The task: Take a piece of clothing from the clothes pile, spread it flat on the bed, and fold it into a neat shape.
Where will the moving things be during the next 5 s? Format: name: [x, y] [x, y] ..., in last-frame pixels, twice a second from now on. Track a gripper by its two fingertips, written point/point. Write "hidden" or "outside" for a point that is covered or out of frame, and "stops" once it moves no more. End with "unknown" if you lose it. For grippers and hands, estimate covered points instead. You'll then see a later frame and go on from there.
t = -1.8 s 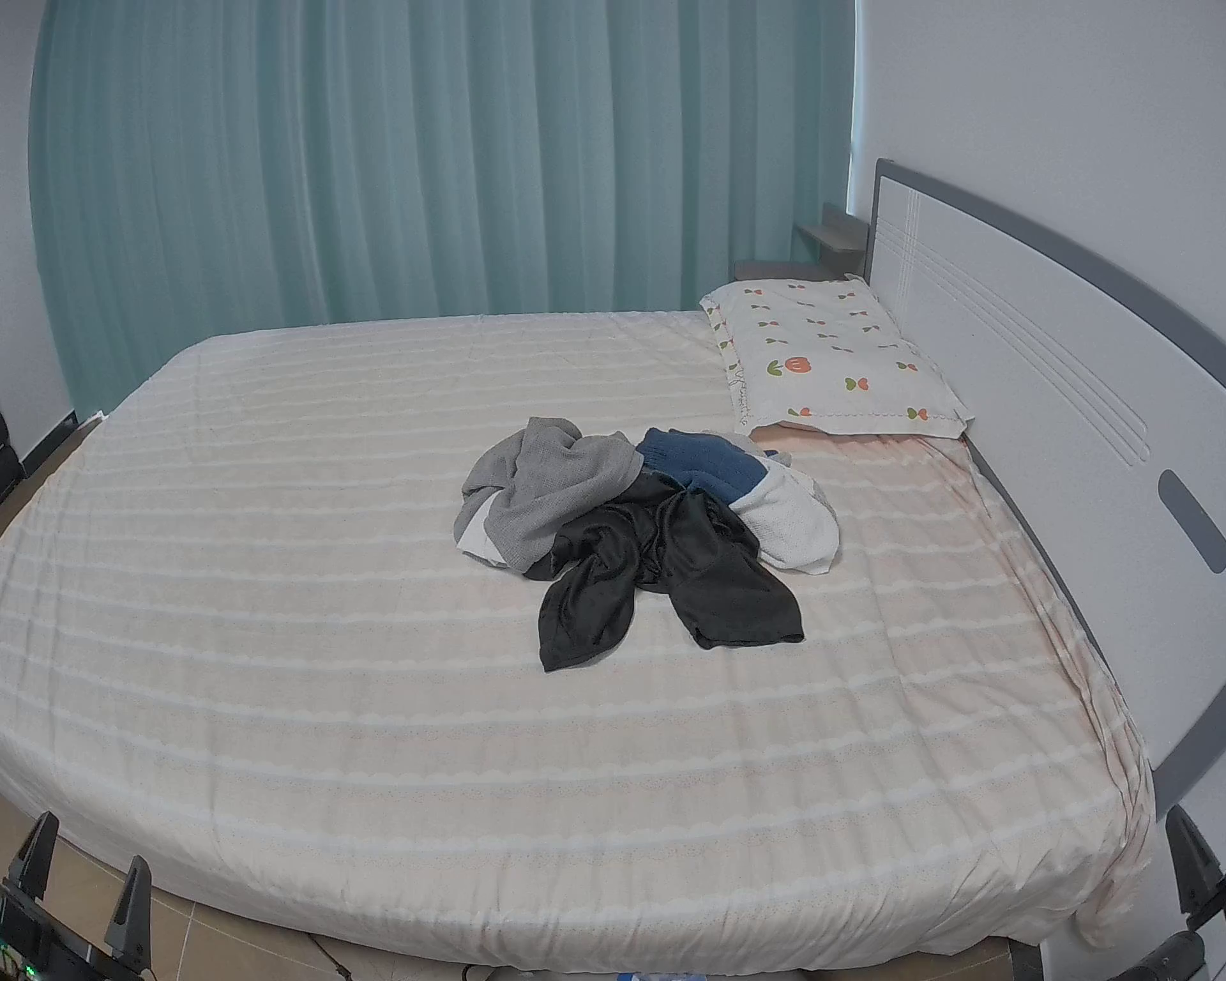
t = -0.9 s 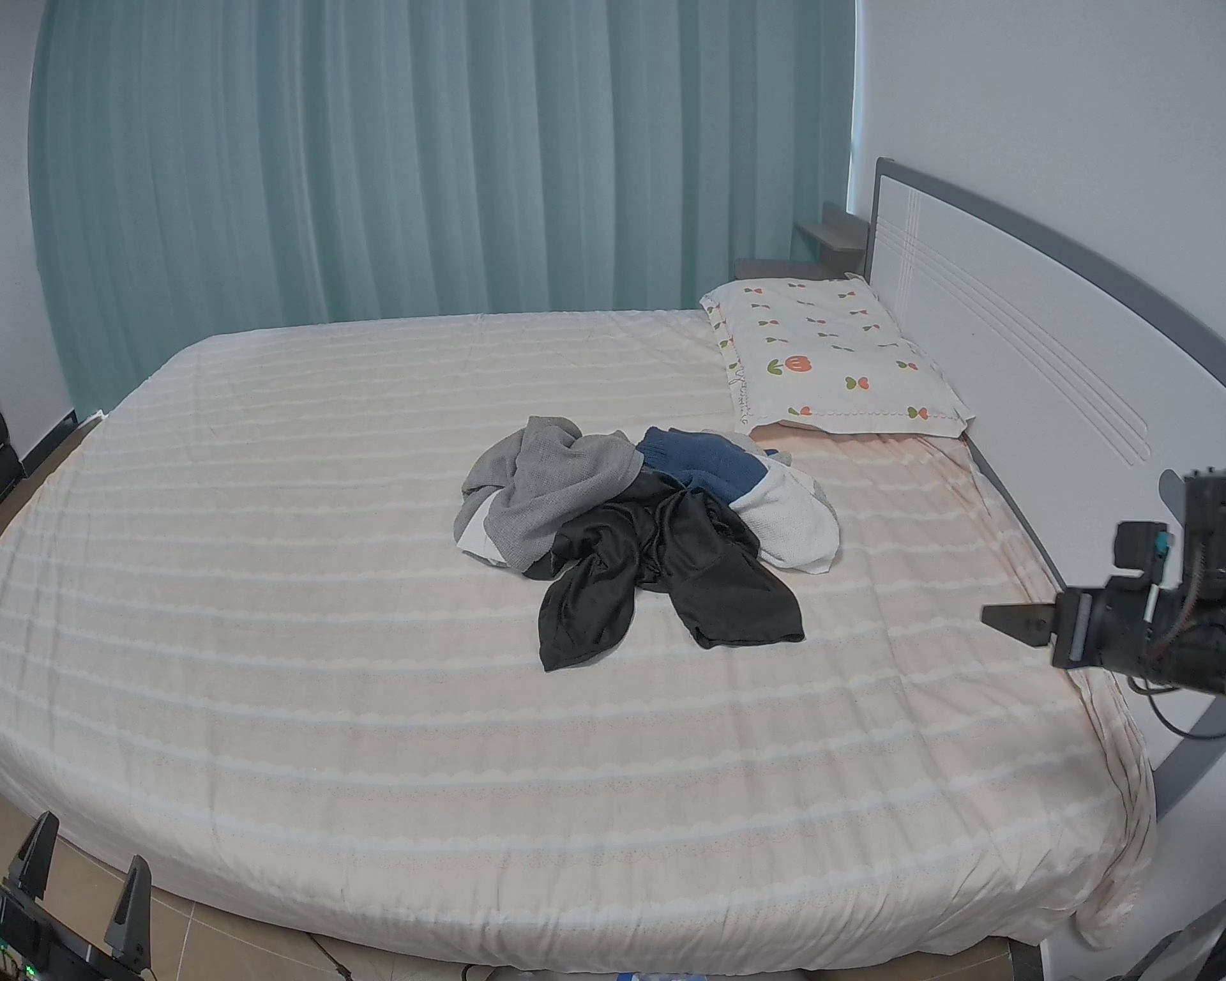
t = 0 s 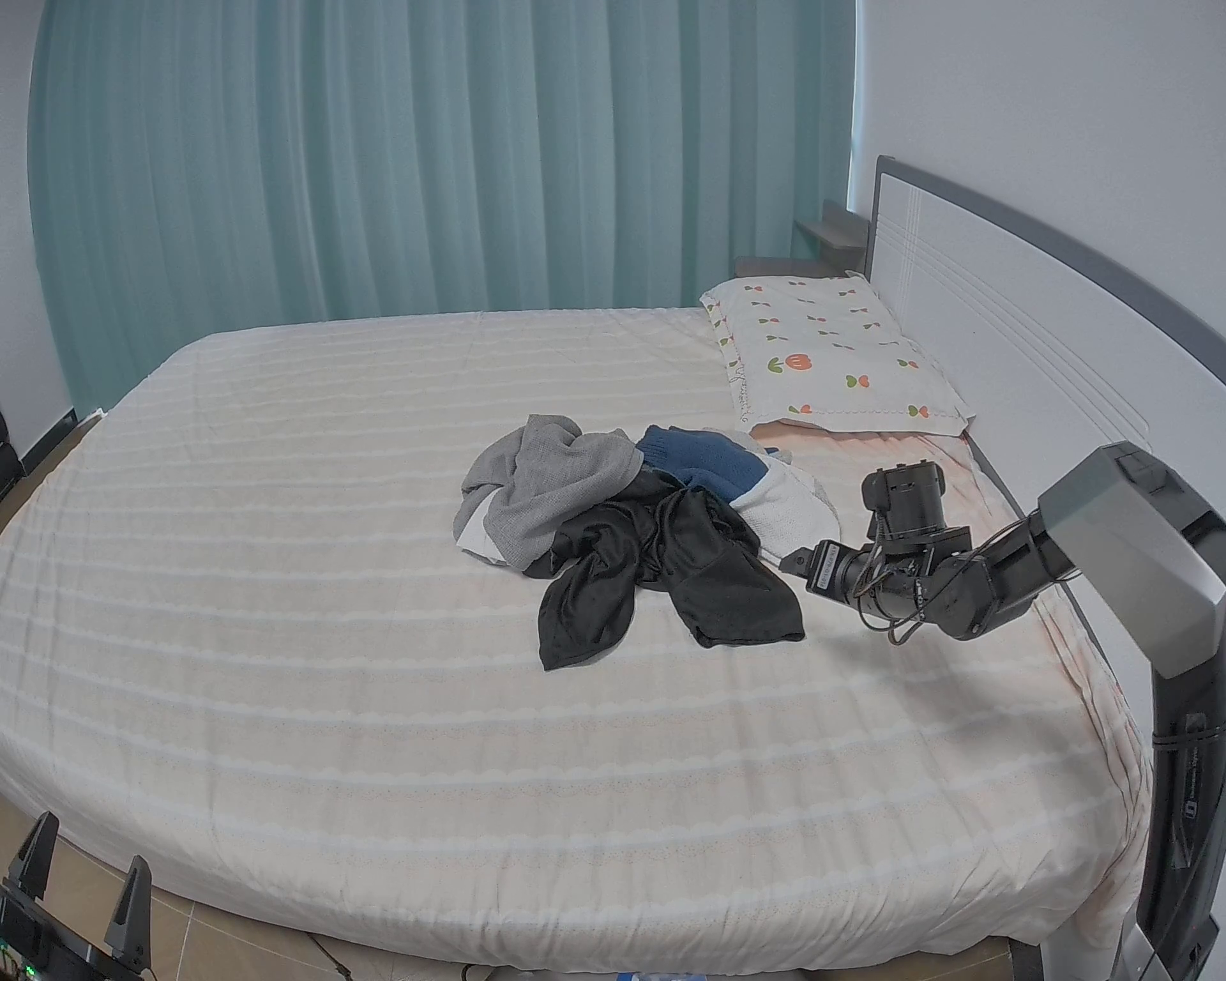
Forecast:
black T-shirt: [665, 567] [665, 567] [665, 567] [666, 570] [667, 573] [693, 597] [705, 618] [705, 626] [708, 624] [712, 620] [728, 617]
robot's left gripper: [57, 817]/[142, 861] [56, 817]/[142, 861] [57, 817]/[142, 861] [56, 817]/[142, 861] [56, 817]/[142, 861] [57, 817]/[142, 861] [24, 782]/[104, 832] [67, 711]/[154, 760] [242, 659]/[341, 685] [465, 665]/[571, 684] [550, 664]/[649, 672]
robot's right gripper: [783, 561]/[854, 588] [748, 580]/[817, 604] [735, 590]/[801, 614] [761, 610]/[765, 612] [785, 626]/[790, 628] [840, 657]/[844, 660] [866, 651]/[870, 654] [856, 624]/[860, 627] [870, 582]/[873, 586] [868, 551]/[872, 554] [881, 508]/[885, 513]

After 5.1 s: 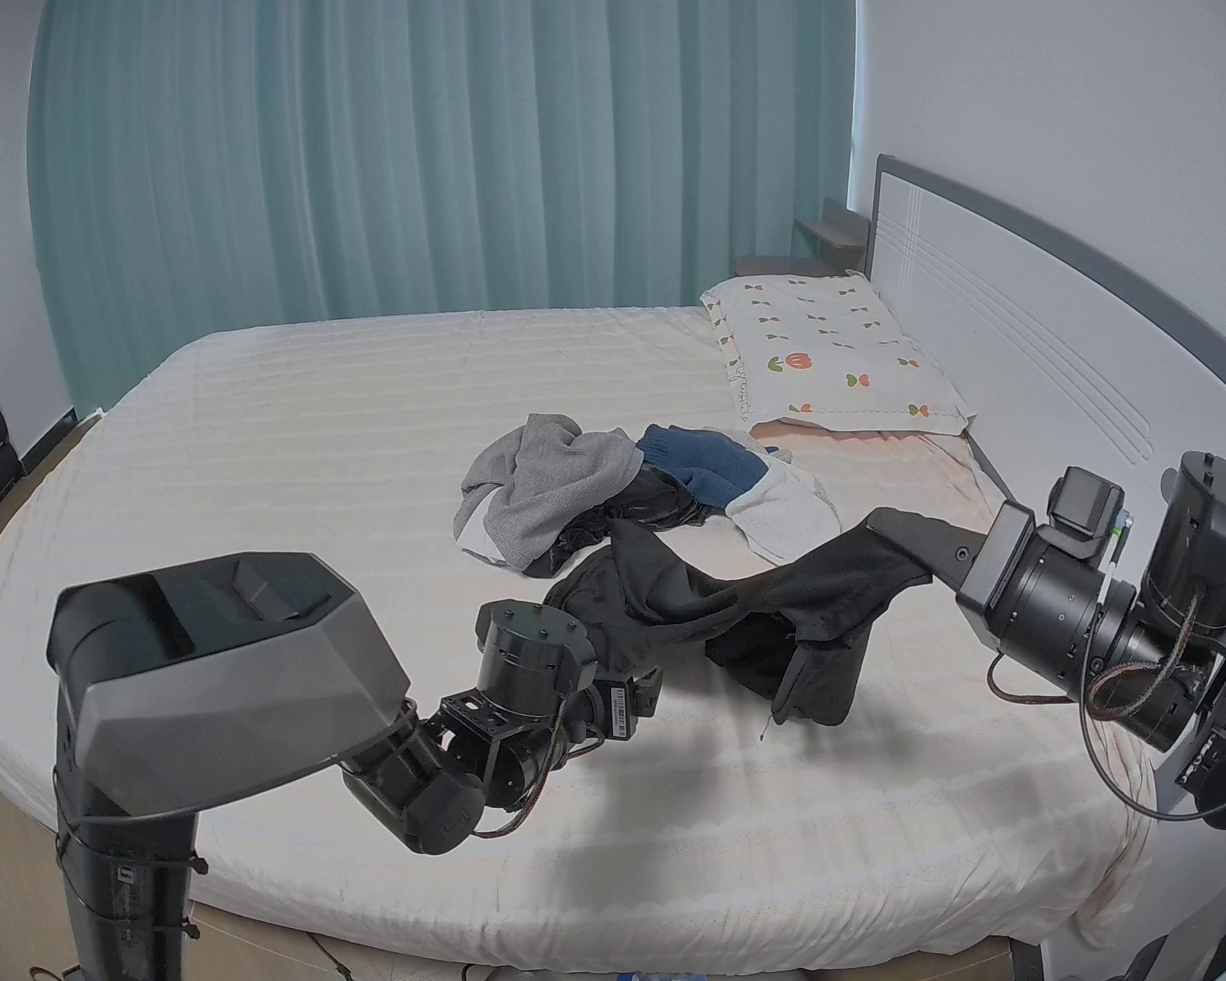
black T-shirt: [732, 617] [747, 605] [762, 599] [761, 614] [735, 641] [706, 654] [676, 666] [672, 664] [673, 659] [674, 653] [688, 653]
robot's left gripper: [556, 669]/[653, 675] [563, 678]/[653, 682] [559, 655]/[643, 653] [582, 665]/[587, 664] [547, 579]/[554, 576] [491, 432]/[497, 427] [506, 572]/[511, 566] [502, 638]/[506, 632] [502, 640]/[507, 634] [504, 629]/[508, 623] [501, 624]/[505, 618]
robot's right gripper: [887, 500]/[890, 505] [894, 458]/[897, 464] [910, 420]/[912, 426] [916, 436]/[918, 442] [867, 442]/[870, 447] [886, 320]/[889, 325] [877, 507]/[880, 511] [857, 576]/[860, 580] [854, 579]/[858, 583] [852, 577]/[856, 581] [863, 553]/[867, 557]

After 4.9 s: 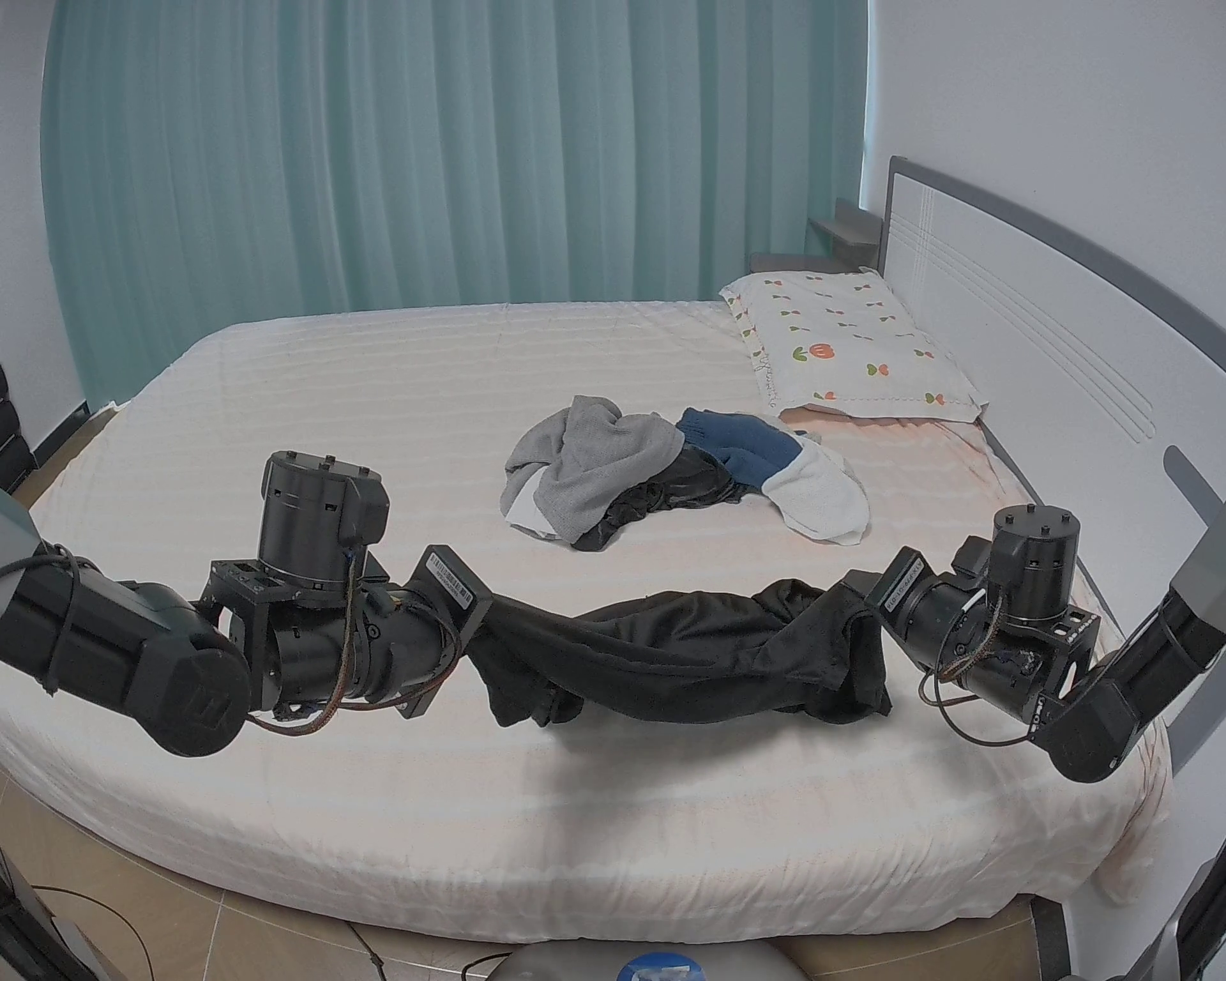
black T-shirt: [686, 653] [695, 650] [713, 640] [720, 648] [724, 657] [727, 666] [732, 680] [705, 676] [695, 599] [709, 479] [710, 508]
robot's left gripper: [502, 626]/[506, 619] [491, 610]/[495, 604] [481, 599]/[485, 593] [478, 597]/[482, 591] [479, 602]/[483, 596] [482, 607]/[486, 601] [483, 626]/[488, 620] [462, 661]/[467, 655] [398, 540]/[404, 533] [393, 374]/[398, 366] [448, 407]/[453, 401]
robot's right gripper: [857, 563]/[861, 567] [870, 536]/[874, 540] [875, 491]/[879, 495] [870, 496]/[873, 500] [868, 494]/[872, 499] [866, 486]/[870, 490] [878, 510]/[882, 515] [931, 534]/[935, 538] [1047, 364]/[1050, 370] [1086, 156]/[1090, 163] [1015, 225]/[1019, 231]

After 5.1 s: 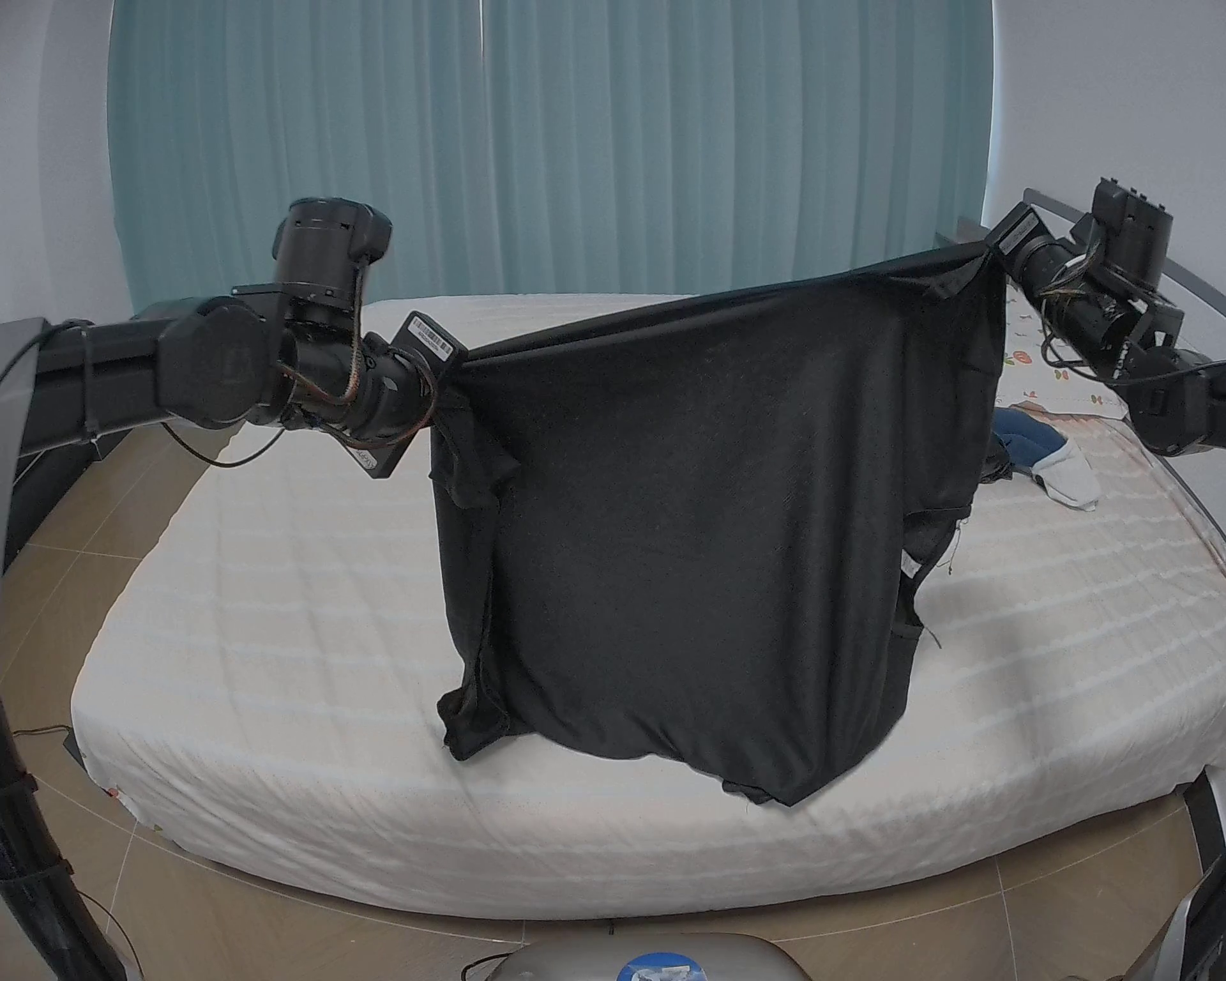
black T-shirt: [709, 521] [692, 602] [688, 641] [684, 680] [682, 703] [682, 703] [682, 703] [682, 676] [683, 650] stops
robot's left gripper: [457, 417]/[461, 411] [486, 477]/[490, 472] [502, 557]/[513, 544] [458, 658]/[513, 601] [421, 662]/[478, 603] [397, 695]/[453, 632] [402, 741]/[457, 674] [407, 773]/[462, 706] [417, 741]/[479, 681] [439, 749]/[507, 699] [443, 744]/[503, 704]
robot's right gripper: [999, 241]/[1002, 246] [919, 329]/[923, 333] [852, 427]/[872, 444] [829, 533]/[886, 570] [875, 513]/[924, 561] [878, 593]/[928, 641] [885, 670]/[934, 716] [888, 709]/[928, 752] [884, 721]/[925, 765] stops

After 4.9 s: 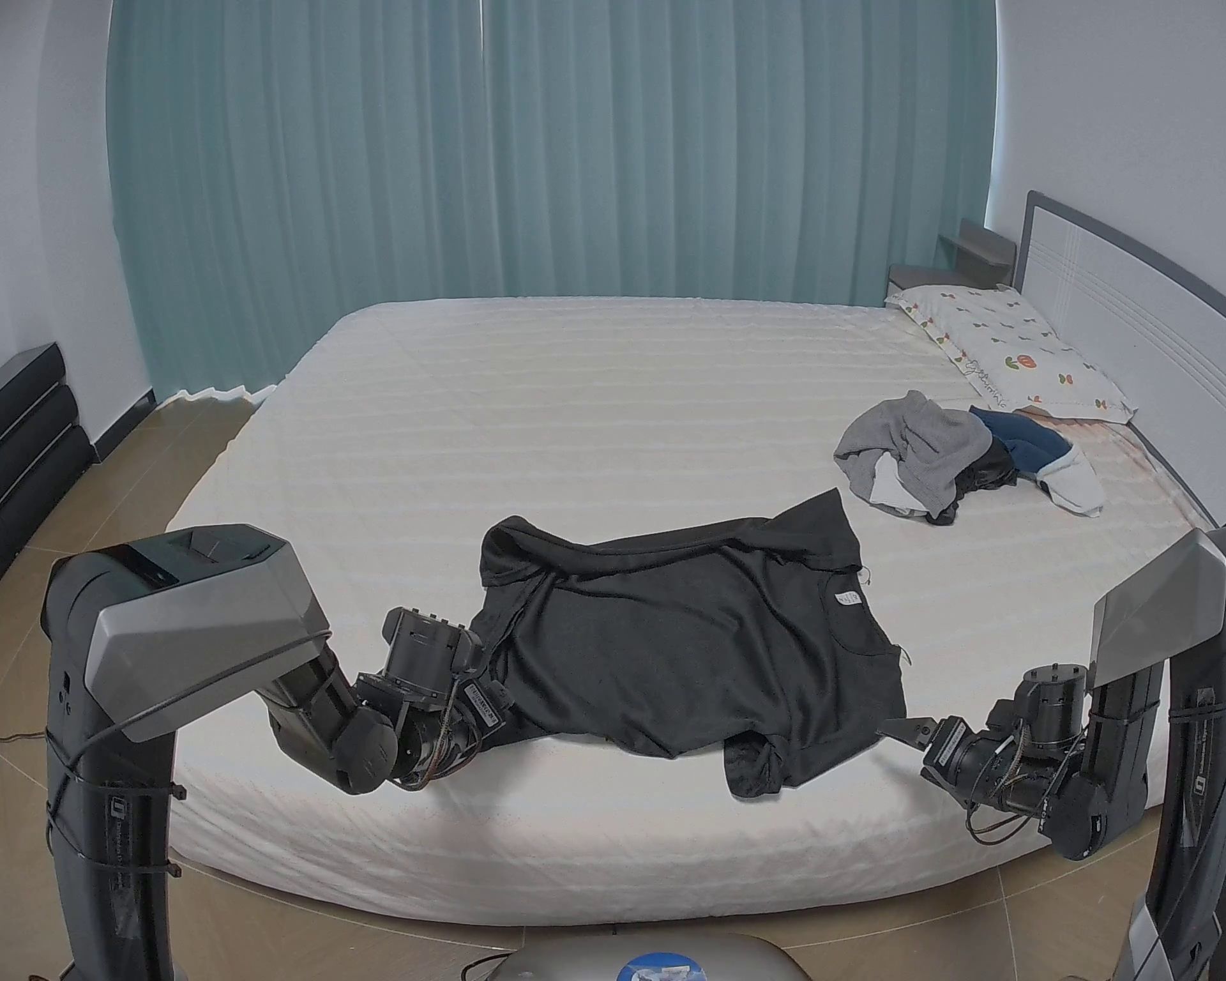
black T-shirt: [684, 642] [684, 642] [677, 646] [672, 648] [669, 642] [670, 625] [667, 619] [667, 619] [667, 619] [667, 625] [677, 650]
robot's left gripper: [437, 746]/[507, 700] [462, 737]/[466, 734] [408, 757]/[411, 754] [386, 725]/[388, 721] [378, 708]/[380, 704] [362, 665]/[364, 661] [353, 660]/[355, 656] [354, 663]/[356, 658] [355, 664]/[357, 659] [356, 671]/[358, 666] [372, 756]/[375, 753]
robot's right gripper: [885, 719]/[925, 763] [883, 724]/[924, 768] [879, 720]/[922, 764] [863, 696]/[908, 740] [882, 664]/[884, 667] [866, 581]/[868, 584] [824, 569]/[873, 614] [771, 631]/[830, 662] [760, 645]/[800, 665] [813, 659]/[816, 661] [909, 705]/[912, 706]

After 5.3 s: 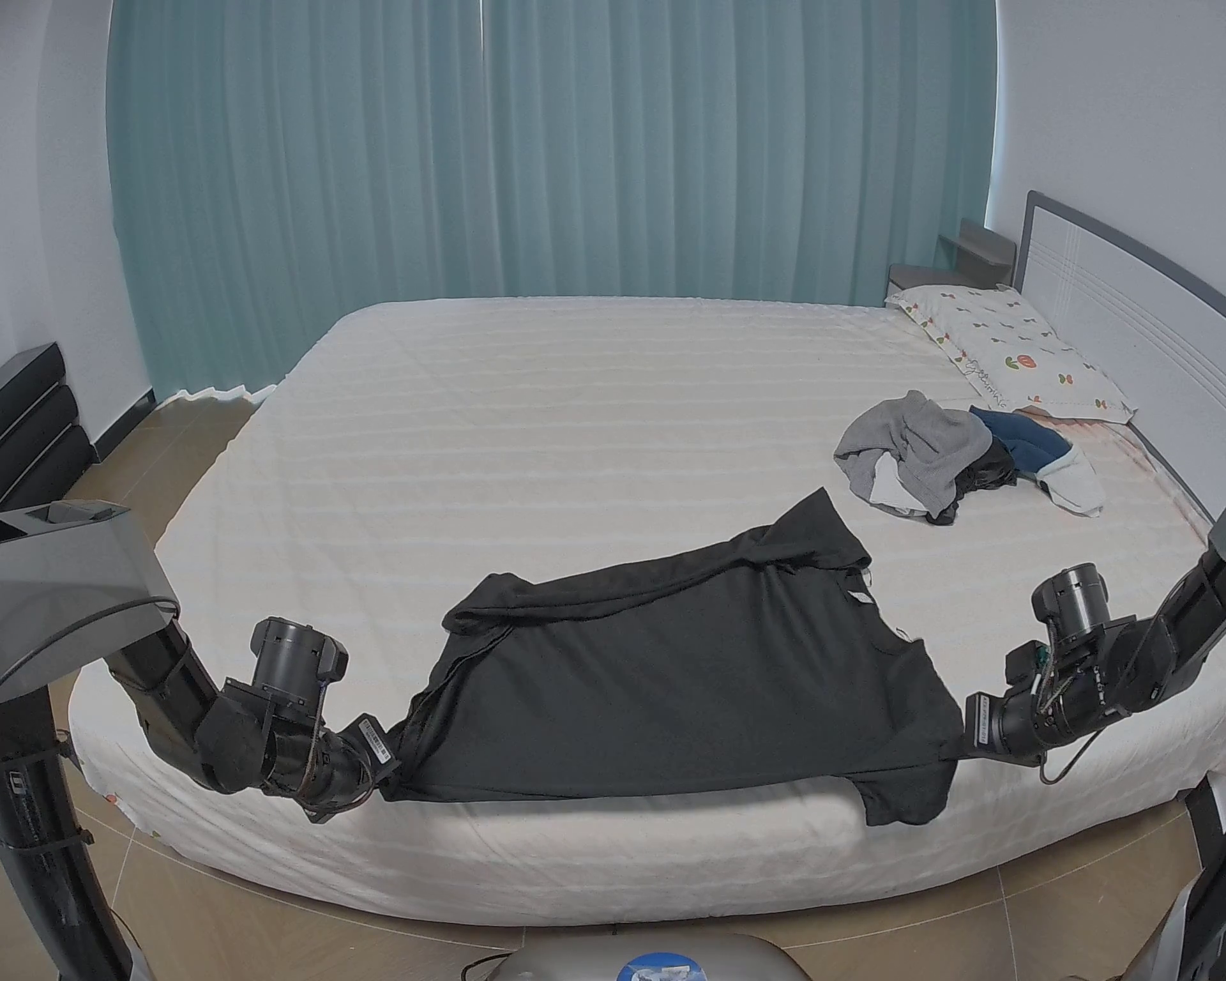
black T-shirt: [693, 676] [695, 692] [695, 696] [695, 713] [697, 745] [697, 747] [697, 747] [683, 735] stops
robot's left gripper: [388, 781]/[392, 778] [386, 804]/[427, 777] [381, 783]/[446, 728] [389, 741]/[446, 677] [409, 697]/[468, 639] [432, 687]/[499, 644] [449, 631]/[453, 628] [437, 557]/[440, 554] [430, 530]/[434, 528] [422, 549]/[444, 530] [406, 592]/[455, 538]
robot's right gripper: [955, 750]/[959, 751] [934, 750]/[971, 756] [901, 687]/[957, 721] [891, 652]/[928, 713] [887, 650]/[919, 710] [883, 666]/[916, 724] stops

